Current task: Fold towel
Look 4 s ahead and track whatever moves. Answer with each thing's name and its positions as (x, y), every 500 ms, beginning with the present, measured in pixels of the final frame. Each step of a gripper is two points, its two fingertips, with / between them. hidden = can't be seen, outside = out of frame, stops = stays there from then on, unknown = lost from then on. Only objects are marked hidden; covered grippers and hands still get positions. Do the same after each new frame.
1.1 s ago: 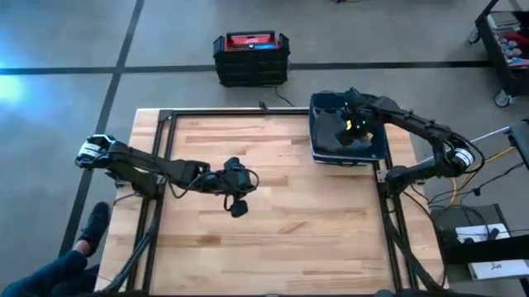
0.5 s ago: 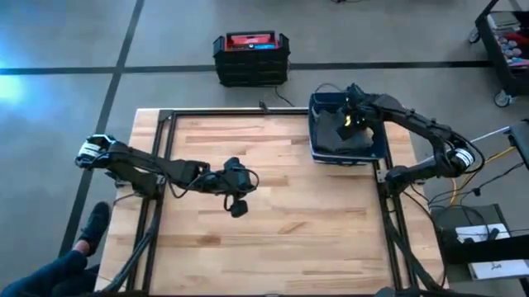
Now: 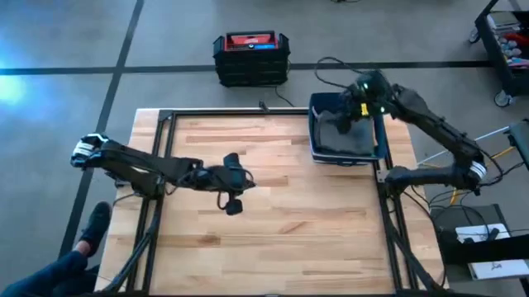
left gripper: (255, 186)/(255, 184) (242, 176)/(242, 174) (228, 166)/(228, 164) (226, 168)/(226, 166) (220, 174)/(220, 172) (215, 175)/(215, 173) stops
right gripper: (326, 121)/(341, 133) (329, 138)/(338, 146) (331, 155)/(335, 160) (330, 160)/(332, 163) (329, 160)/(331, 163) (328, 161)/(330, 163) (328, 162)/(330, 163) (331, 169)/(332, 171) (331, 170)/(332, 172)

